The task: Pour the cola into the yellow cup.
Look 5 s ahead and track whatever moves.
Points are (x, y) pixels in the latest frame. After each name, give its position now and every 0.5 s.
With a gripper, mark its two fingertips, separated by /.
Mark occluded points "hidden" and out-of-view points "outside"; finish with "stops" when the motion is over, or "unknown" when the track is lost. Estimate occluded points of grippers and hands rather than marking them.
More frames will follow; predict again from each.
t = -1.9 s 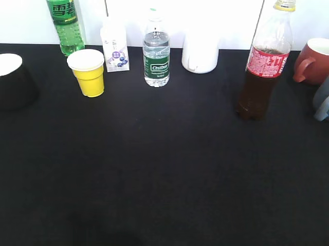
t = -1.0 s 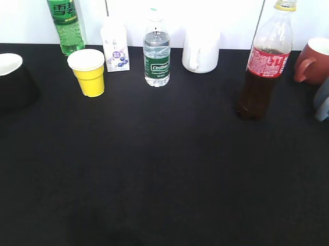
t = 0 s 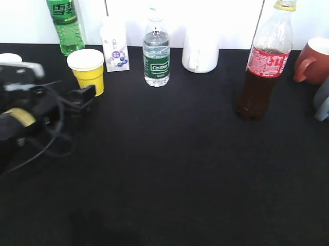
yellow paper cup: (87, 73) (91, 73) (93, 74) (94, 78) (96, 82) (97, 85) (97, 85) (97, 85) (98, 86) (102, 90) (145, 98)
cola bottle with red label: (266, 63) (266, 63) (266, 63) (266, 63) (266, 63) (266, 63) (266, 63) (266, 63) (265, 59) (268, 48) (270, 42)
robot's left gripper: (66, 88)/(93, 90) (90, 80)/(112, 82) (100, 87)/(116, 92) (111, 91)/(124, 101) (111, 91)/(124, 101) (111, 91)/(124, 101) (111, 91)/(124, 101) (112, 91)/(124, 101) (112, 91)/(124, 101) (112, 91)/(125, 102) (150, 113)/(161, 129)
robot's right gripper: outside outside outside outside outside outside (280, 104)/(310, 98) (257, 91)/(281, 85) (240, 84)/(258, 78) (243, 83)/(256, 79) (247, 67)/(260, 53)

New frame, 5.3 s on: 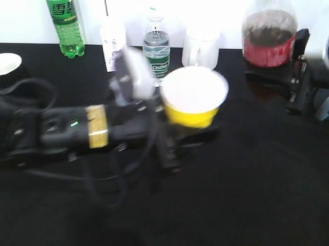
yellow paper cup: (193, 104) (210, 106) (216, 115) (217, 129) (218, 128) (221, 133) (221, 134) (174, 112) (118, 87) (63, 61) (70, 80)
cola bottle with red label: (269, 41) (271, 33) (270, 38) (270, 43) (270, 46) (271, 44) (271, 45) (276, 35) (282, 23) (288, 11) (289, 8)
robot's left gripper: (198, 110)/(212, 131) (214, 115)/(229, 136) (222, 125)/(237, 147) (218, 137)/(233, 158) (220, 136)/(235, 157) (222, 140)/(236, 163) (222, 141)/(235, 163) (217, 131)/(233, 150) (183, 87)/(199, 101) (73, 70)/(89, 77) (80, 91)/(95, 95)
robot's right gripper: (249, 72)/(259, 51) (260, 48)/(270, 21) (264, 43)/(272, 16) (266, 45)/(273, 19) (268, 44)/(273, 18) (270, 40)/(275, 14) (271, 39)/(275, 13) (266, 38)/(279, 12) (263, 26)/(279, 18) stops

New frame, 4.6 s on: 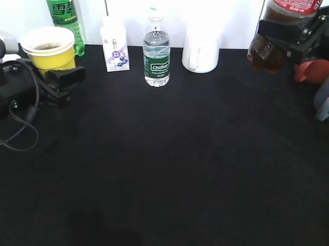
yellow paper cup: (52, 56) (74, 87) (79, 96) stops
cola bottle with red label: (289, 8) (289, 8) (289, 8) (289, 9) (279, 32) (257, 58) (252, 63) stops
robot's left gripper: (64, 66)/(81, 72) (84, 94)/(98, 98) (85, 103)/(105, 111) (55, 131)/(79, 138) (33, 120)/(58, 128) (42, 79)/(65, 91) (43, 80)/(66, 92) (65, 110)/(86, 126) (33, 92)/(61, 104) outside outside
robot's right gripper: (263, 26)/(279, 18) (263, 26)/(279, 18) (263, 26)/(279, 18) (263, 25)/(279, 18) (259, 45)/(275, 41) (232, 86)/(245, 80) (232, 96)/(252, 86) (247, 99)/(268, 86) (282, 71)/(308, 49) outside outside

